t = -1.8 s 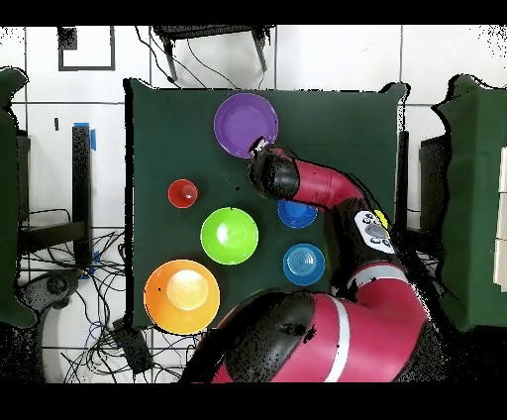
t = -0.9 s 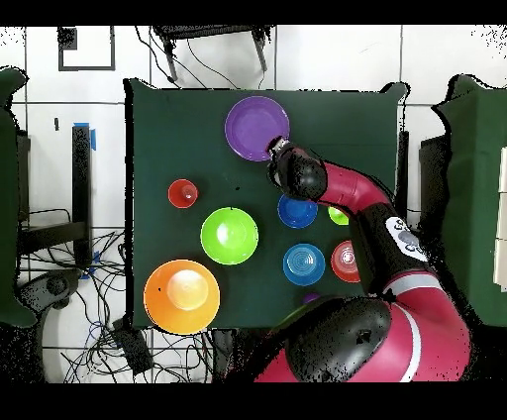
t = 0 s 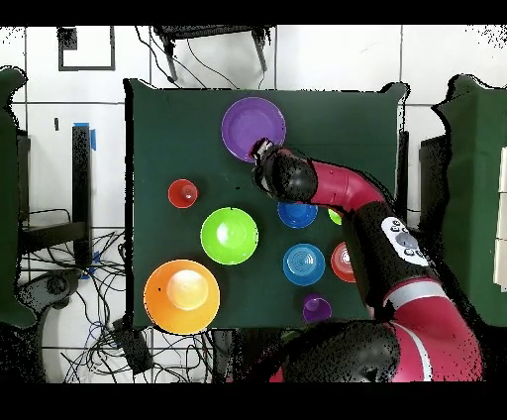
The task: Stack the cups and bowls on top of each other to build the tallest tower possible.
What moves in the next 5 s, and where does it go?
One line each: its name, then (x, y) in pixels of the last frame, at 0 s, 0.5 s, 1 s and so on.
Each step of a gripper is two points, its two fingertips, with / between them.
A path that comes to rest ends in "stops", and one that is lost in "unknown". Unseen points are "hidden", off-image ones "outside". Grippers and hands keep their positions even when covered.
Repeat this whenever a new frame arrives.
gripper: (261, 144)/(273, 153) (256, 145)/(269, 154) (239, 150)/(253, 159) (224, 178)/(236, 187) (232, 199)/(243, 211) (239, 191)/(249, 203) (240, 185)/(248, 197) (234, 182)/(241, 196) (230, 184)/(237, 198) (227, 183)/(234, 196) (229, 188)/(236, 201)

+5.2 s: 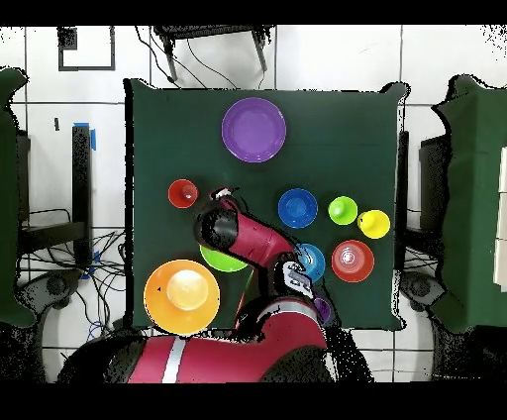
green bowl: (227, 243) (227, 243) (227, 243) (227, 243) (227, 243) (228, 243) (230, 243) (235, 243) stops
gripper: (230, 193)/(236, 206) (233, 191)/(240, 204) (234, 181)/(240, 195) (234, 182)/(241, 196) (231, 199)/(237, 212) (227, 208)/(233, 222) (230, 213)/(232, 218) (230, 215)/(230, 216) (236, 211)/(239, 218) (236, 213)/(242, 226) (237, 213)/(243, 225)

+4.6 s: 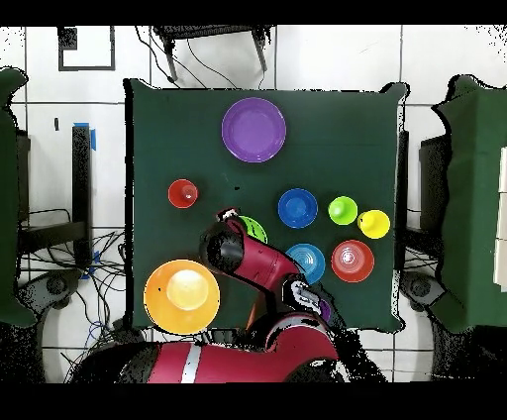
gripper: (236, 213)/(242, 226) (237, 213)/(243, 225) (235, 211)/(241, 224) (232, 210)/(238, 223) (230, 207)/(237, 220) (234, 212)/(234, 212) (234, 213)/(234, 213) (231, 207)/(238, 219) (233, 206)/(240, 219) (234, 209)/(241, 222) (236, 217)/(236, 217)

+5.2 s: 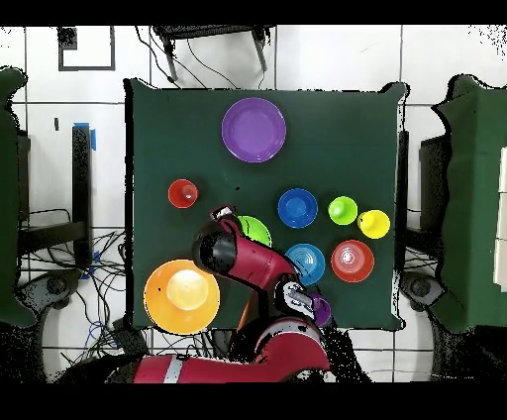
green bowl: (242, 243) (244, 241) (243, 224) (239, 213) (230, 200) (217, 184) (199, 159) (192, 141) (198, 133) (192, 125) (180, 119)
gripper: (236, 216)/(236, 217) (236, 213)/(236, 213) (236, 198)/(236, 198) (230, 188)/(230, 188) (221, 175)/(221, 175) (208, 157)/(208, 157) (185, 133)/(185, 133) (179, 114)/(179, 114) (189, 110)/(189, 110) (183, 103)/(183, 103) (171, 100)/(171, 100)

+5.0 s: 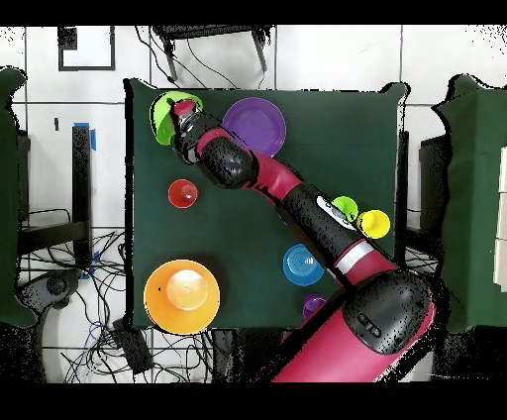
green bowl: (179, 119) (169, 120) (175, 116) (187, 116) (200, 115) (216, 114) (223, 113) (223, 114) (223, 114) (212, 108) (201, 95)
gripper: (174, 100)/(174, 100) (164, 102)/(164, 102) (167, 97)/(167, 97) (183, 100)/(183, 100) (196, 99)/(196, 99) (209, 100)/(209, 100) (232, 100)/(232, 100) (231, 101)/(231, 101) (227, 102)/(227, 102) (233, 105)/(233, 105) (235, 107)/(237, 113)

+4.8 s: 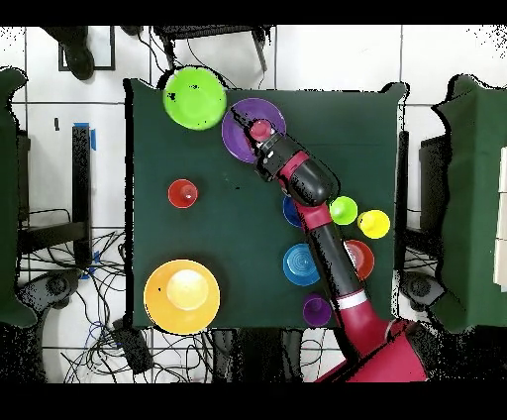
green bowl: (195, 98) (210, 89) (219, 83) hidden hidden hidden hidden hidden hidden hidden hidden
gripper: (235, 107)/(237, 113) (238, 106)/(241, 111) (236, 108)/(240, 113) (213, 117)/(223, 121) (204, 131)/(217, 135) (223, 121)/(237, 127) (234, 123)/(249, 129) (227, 145)/(241, 152) (204, 171)/(219, 176) (194, 191)/(210, 195) (198, 197)/(214, 201)

